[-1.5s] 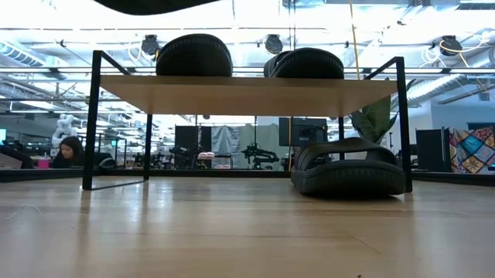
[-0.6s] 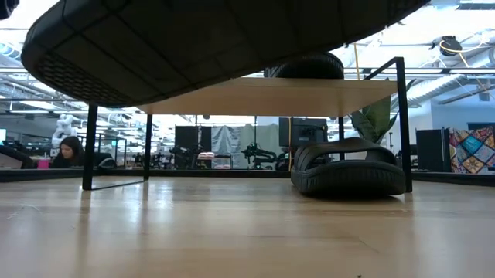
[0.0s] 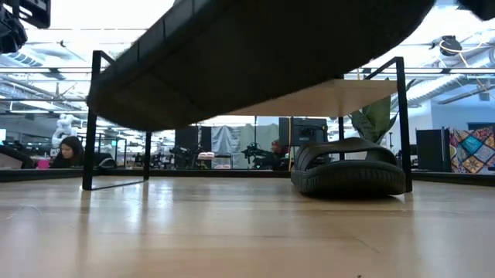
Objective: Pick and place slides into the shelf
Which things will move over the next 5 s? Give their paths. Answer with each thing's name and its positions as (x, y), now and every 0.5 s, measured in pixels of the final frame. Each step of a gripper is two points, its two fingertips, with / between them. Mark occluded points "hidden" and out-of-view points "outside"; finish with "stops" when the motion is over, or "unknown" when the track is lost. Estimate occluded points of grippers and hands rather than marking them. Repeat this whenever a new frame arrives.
black slide sandal: (251, 54) (242, 73) (232, 91) (227, 111) (225, 131) (223, 151) (221, 161) (219, 168) (219, 168) (218, 168) (211, 168)
robot's right gripper: outside (267, 57)/(267, 56) (257, 54)/(257, 54) (249, 72)/(249, 72) (246, 121)/(246, 121) (239, 127)/(240, 126) (224, 157)/(226, 150) (227, 114)/(233, 96) (263, 122)/(263, 121) (262, 139)/(262, 139) (251, 151)/(251, 151)

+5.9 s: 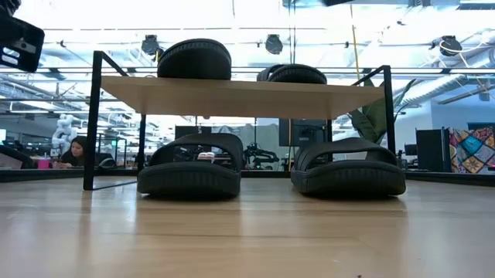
robot's left gripper: outside outside outside outside (92, 18)/(92, 18) (122, 28)/(122, 28) (129, 49)/(129, 49) (121, 97)/(121, 97) (122, 113)/(122, 113) (123, 121)/(123, 121) (125, 124)/(125, 124)
robot's right gripper: (320, 1)/(320, 1) (410, 20)/(408, 20) (412, 33)/(407, 36) (393, 46)/(393, 46) (383, 77)/(383, 77) (385, 86)/(385, 86) (385, 84)/(385, 84) (385, 86)/(385, 86) (385, 98)/(385, 98) (367, 103)/(367, 103) (366, 100)/(366, 100)

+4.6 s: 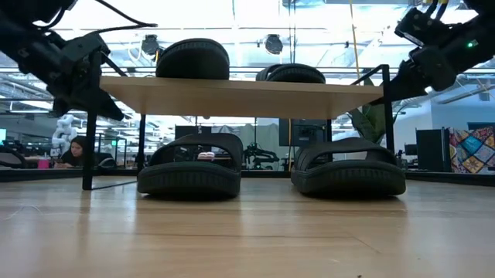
wooden shelf with black frame: (239, 104) (241, 103) (249, 103) (257, 104) (254, 104) stops
robot's left gripper: (124, 118)/(124, 118) (128, 127)/(128, 127) (129, 128)/(129, 128) (132, 133)/(132, 133) (127, 132)/(127, 132) (126, 134)/(126, 134) (118, 139)/(118, 139) (116, 138)/(116, 138) (123, 131)/(123, 131) (110, 133)/(110, 133) (94, 112)/(94, 112)
robot's right gripper: (366, 101)/(366, 101) (366, 100)/(366, 100) (375, 95)/(375, 95) (380, 94)/(380, 94) (378, 93)/(378, 93) (380, 96)/(380, 96) (387, 106)/(387, 106) (386, 105)/(386, 105) (386, 105)/(386, 105) (385, 103)/(385, 103) (384, 85)/(384, 85)

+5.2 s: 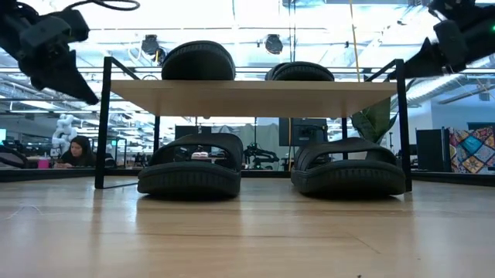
robot's left gripper: (98, 102)/(98, 102) outside outside outside outside (102, 21)/(102, 21) (114, 47)/(114, 47) (121, 73)/(121, 73) (126, 67)/(126, 67) (127, 84)/(127, 84) (127, 86)/(126, 86)
robot's right gripper: (385, 76)/(385, 76) outside outside outside outside (427, 7)/(427, 7) (406, 22)/(406, 22) (403, 28)/(403, 28) (399, 30)/(399, 30) (392, 57)/(392, 57) (400, 53)/(400, 53)

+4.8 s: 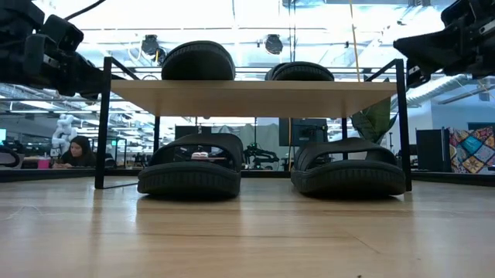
robot's left gripper: (128, 84)/(127, 84) (124, 87)/(124, 86) (124, 88)/(124, 88) (125, 97)/(124, 96) stops
robot's right gripper: (393, 55)/(393, 55) (409, 48)/(409, 48) (396, 66)/(396, 66) (393, 63)/(393, 63) stops

